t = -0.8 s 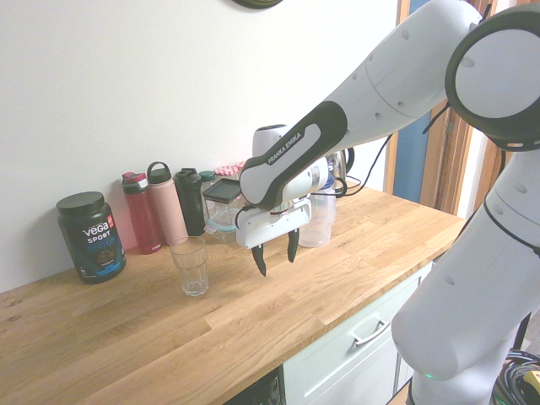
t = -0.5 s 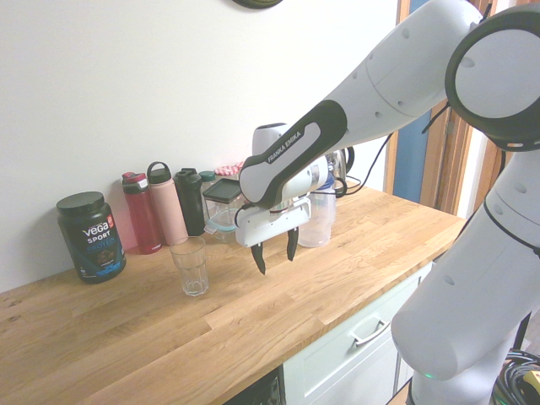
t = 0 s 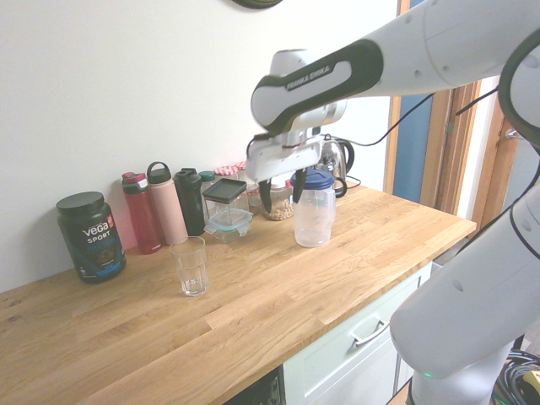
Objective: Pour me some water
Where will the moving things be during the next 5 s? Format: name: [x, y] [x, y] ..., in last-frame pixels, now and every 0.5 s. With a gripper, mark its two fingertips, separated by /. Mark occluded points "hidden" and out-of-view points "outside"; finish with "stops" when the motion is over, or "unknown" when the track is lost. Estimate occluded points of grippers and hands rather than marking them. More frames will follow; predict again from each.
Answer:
clear plastic pitcher with blue lid: [314, 208] [314, 208] [314, 208] [314, 208] [314, 208] [312, 208] [308, 208] [288, 194] [262, 186] [245, 202] [236, 208]
robot gripper: [269, 213]/[295, 202] [303, 192]/[328, 183] [321, 198]/[346, 190] [320, 213]/[342, 205] [318, 213]/[336, 206] [320, 210]/[332, 205] [321, 209]/[327, 206] [305, 190]/[310, 188] [284, 177]/[288, 174] [266, 185]/[268, 182] [252, 189]/[254, 185]

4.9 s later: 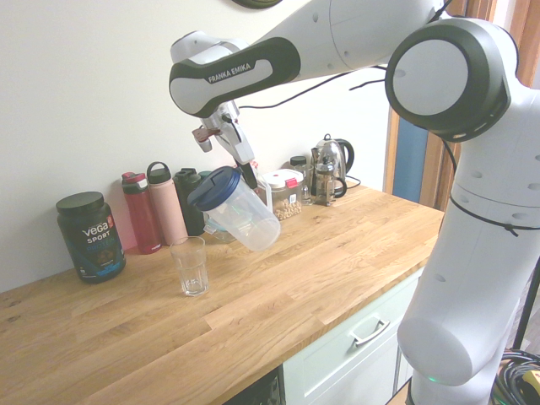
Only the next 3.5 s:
clear plastic pitcher with blue lid: [236, 208] [234, 211] [232, 214] [229, 212] [229, 200] [250, 188] [272, 187] [294, 187]
robot gripper: [254, 188]/[256, 184] [248, 191]/[250, 187] [243, 194]/[245, 189] [242, 194]/[245, 189] [249, 184]/[251, 180] [267, 173]/[269, 170] [287, 178]/[291, 175] [306, 183]/[312, 180]

